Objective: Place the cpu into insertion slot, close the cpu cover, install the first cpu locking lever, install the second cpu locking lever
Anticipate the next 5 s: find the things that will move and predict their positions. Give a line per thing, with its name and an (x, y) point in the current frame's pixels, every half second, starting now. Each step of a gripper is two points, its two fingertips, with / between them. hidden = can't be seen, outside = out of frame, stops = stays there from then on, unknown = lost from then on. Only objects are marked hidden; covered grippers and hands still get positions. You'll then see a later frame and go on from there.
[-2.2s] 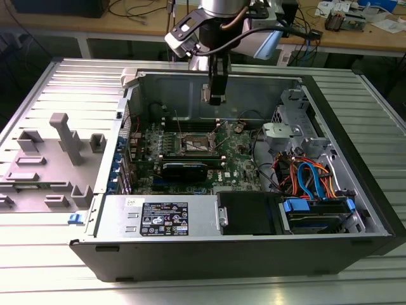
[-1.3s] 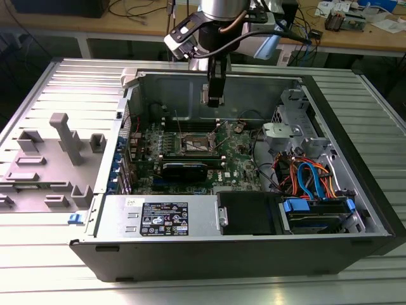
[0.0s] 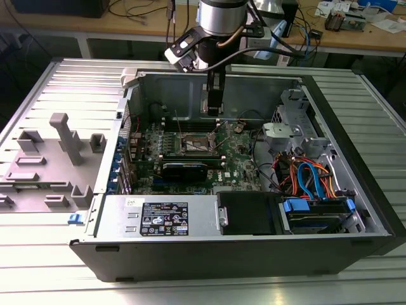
silver CPU chip: (213, 105) (211, 112) (211, 114) (211, 114) (211, 114) (211, 115) (210, 115) (210, 116) (209, 117) (208, 118) (206, 120)
gripper: (213, 115)/(213, 102) (212, 120)/(213, 107) (212, 123)/(212, 110) (212, 123)/(212, 110) (212, 123)/(212, 110) (212, 123)/(212, 110) (211, 124)/(211, 110) (209, 125)/(209, 112) (209, 125)/(209, 112) (210, 125)/(209, 112) (208, 129)/(207, 116)

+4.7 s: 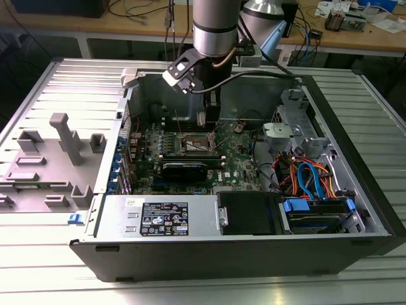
silver CPU chip: (208, 119) (205, 122) (204, 123) (204, 123) (203, 124) (202, 125) (200, 128) (198, 131) (198, 133) stops
gripper: (210, 127)/(209, 113) (207, 130)/(205, 117) (205, 131)/(204, 118) (205, 131)/(204, 118) (205, 131)/(204, 118) (203, 133)/(202, 120) (200, 137)/(199, 124) (199, 138)/(199, 125) (199, 141)/(198, 128) stops

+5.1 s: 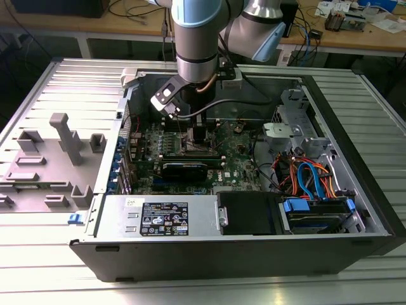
gripper: (199, 143)/(198, 130) (199, 143)/(198, 130) (199, 144)/(198, 131) (199, 146)/(198, 133) (198, 147)/(198, 134) (198, 148)/(198, 135) (197, 149)/(197, 136) stops

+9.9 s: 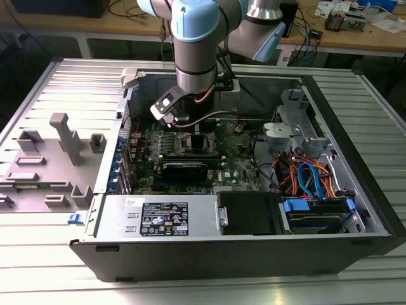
gripper: (198, 151)/(197, 136) (198, 151)/(197, 136) (198, 151)/(197, 136) (198, 152)/(197, 135) (198, 150)/(197, 133) (198, 149)/(197, 132) (198, 148)/(198, 133) (198, 144)/(198, 138) (198, 141)/(198, 140) stops

